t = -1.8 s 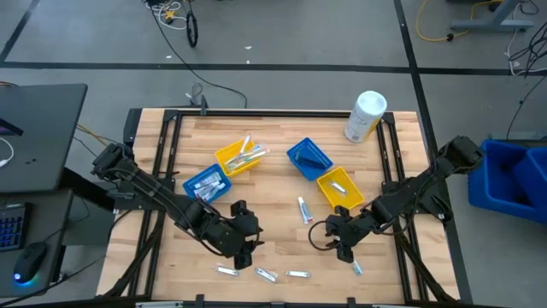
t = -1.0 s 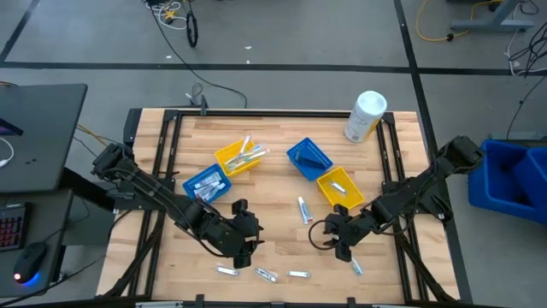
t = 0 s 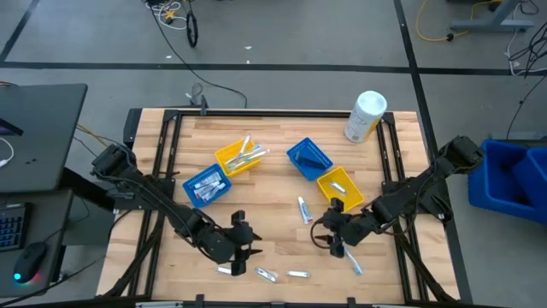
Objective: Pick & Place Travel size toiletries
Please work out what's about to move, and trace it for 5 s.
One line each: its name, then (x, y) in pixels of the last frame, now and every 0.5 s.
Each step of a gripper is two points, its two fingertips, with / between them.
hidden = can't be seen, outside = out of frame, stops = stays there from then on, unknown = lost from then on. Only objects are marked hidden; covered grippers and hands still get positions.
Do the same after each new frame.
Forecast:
robot's left gripper: (261, 241)/(261, 252) (263, 239)/(264, 250) (264, 235)/(265, 246) (264, 234)/(265, 245) (264, 231)/(266, 242) (267, 221)/(270, 231) (268, 217)/(271, 227) (268, 219)/(271, 229) stops
robot's right gripper: (315, 236)/(316, 223) (311, 231)/(313, 217) (310, 226)/(312, 214) (309, 227)/(312, 213) (310, 230)/(312, 216) (332, 245)/(333, 232) (338, 254)/(340, 242) (345, 261)/(346, 249) (347, 262)/(348, 249) (346, 251)/(349, 239) (345, 253)/(348, 242)

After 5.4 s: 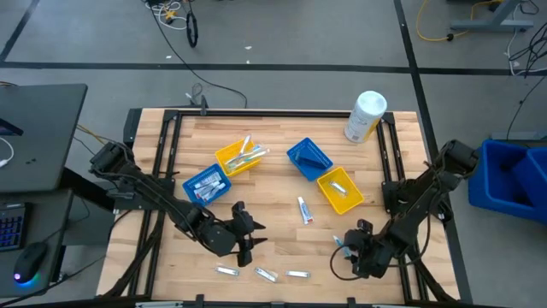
packaged silver nail clipper: (297, 274) (297, 274) (297, 274) (297, 273) (298, 270) (302, 258) (320, 227) (338, 195) (342, 188) stops
robot's right gripper: (346, 258)/(348, 246) (337, 255)/(339, 239) (319, 275)/(316, 258) (301, 285)/(298, 269) (301, 275)/(300, 265) (302, 260)/(301, 257) (336, 194)/(338, 191) (341, 189)/(344, 187) (340, 192)/(345, 185) (326, 197)/(332, 187) (323, 230)/(325, 220)

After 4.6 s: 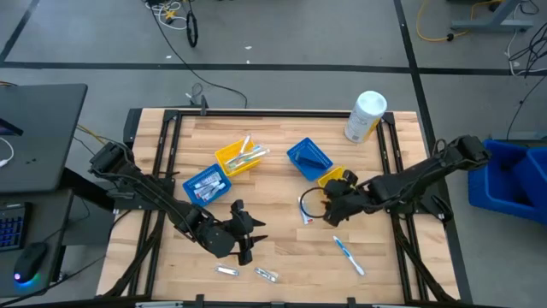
packaged blue-white toothbrush: (349, 255) (349, 255) (348, 255) (347, 255) (346, 255) (325, 258) (296, 236) (284, 224) (279, 216) (275, 212) (273, 210)
robot's left gripper: (265, 225)/(267, 236) (264, 228)/(266, 239) (264, 226)/(266, 237) (264, 225)/(267, 236) (264, 225)/(267, 236) (264, 223)/(267, 234) (267, 224)/(270, 234) (272, 219)/(275, 229) (276, 211)/(280, 223) (280, 206)/(283, 218) (281, 211)/(282, 213)
robot's right gripper: (323, 201)/(328, 190) (326, 237)/(327, 227) (343, 253)/(343, 242) (342, 251)/(345, 242) (340, 249)/(340, 246) (320, 257)/(320, 257) (290, 234)/(290, 234) (283, 220)/(283, 220) (280, 214)/(280, 214) (276, 214)/(276, 214) (275, 207)/(275, 207)

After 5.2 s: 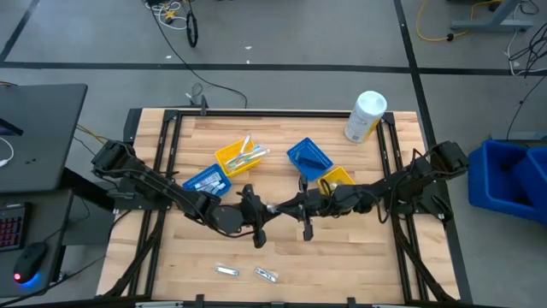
packaged blue-white toothbrush: (273, 210) (268, 207) (263, 204) (256, 191) (251, 178) (249, 168) (246, 157) (244, 152) stops
robot's left gripper: (280, 211)/(281, 212) (274, 210)/(275, 211) (269, 206)/(270, 207) (266, 195)/(267, 197) (247, 165)/(248, 165) (238, 153)/(239, 154) (234, 156)/(236, 159) (235, 156)/(241, 162) (258, 171)/(262, 180) (258, 213)/(260, 223) (250, 259)/(249, 270)
robot's right gripper: (275, 208)/(275, 207) (277, 213)/(278, 203) (299, 210)/(300, 197) (313, 222)/(314, 211) (320, 233)/(319, 223) (322, 233)/(321, 223) (322, 233)/(321, 223) (322, 235)/(321, 221) (317, 229)/(320, 215) (307, 227)/(310, 215) (306, 228)/(309, 215)

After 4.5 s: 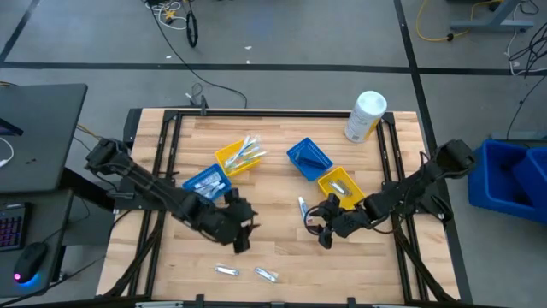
packaged silver nail clipper: (227, 270) hidden hidden hidden hidden hidden hidden (309, 219) (309, 219) (309, 218) (312, 212)
robot's left gripper: (258, 213)/(260, 223) (250, 259)/(249, 270) (232, 270)/(232, 281) (231, 266)/(231, 275) (247, 260)/(247, 264) (286, 234)/(287, 238) (309, 211)/(310, 216) (309, 211)/(310, 216) (309, 212)/(311, 217) (309, 212)/(311, 217) (307, 208)/(310, 215)
robot's right gripper: (307, 227)/(310, 215) (306, 228)/(309, 215) (306, 227)/(309, 216) (304, 228)/(308, 216) (302, 229)/(303, 217) (300, 236)/(299, 223) (293, 226)/(294, 213) (294, 221)/(296, 208) (295, 223)/(295, 218) (295, 222)/(295, 219) (295, 214)/(296, 211)

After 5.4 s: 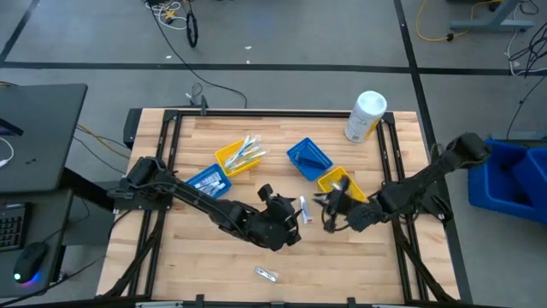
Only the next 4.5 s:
packaged silver nail clipper: (318, 199) (337, 187) (336, 187) (335, 188) hidden (337, 187) (337, 187) (337, 187) (337, 187) hidden
robot's left gripper: (296, 199)/(302, 208) (293, 198)/(300, 208) (293, 199)/(299, 208) (295, 216)/(298, 227) (282, 240)/(282, 251) (281, 237)/(283, 248) (282, 233)/(284, 244) (282, 233)/(284, 244) (282, 234)/(284, 245) (283, 221)/(289, 229)
robot's right gripper: (311, 199)/(312, 196) (341, 183)/(343, 181) (340, 193)/(343, 189) (330, 193)/(334, 184) (319, 214)/(320, 203) (309, 223)/(312, 212) (304, 207)/(309, 198) (299, 210)/(302, 203) (302, 208)/(304, 204) (302, 201)/(303, 197)

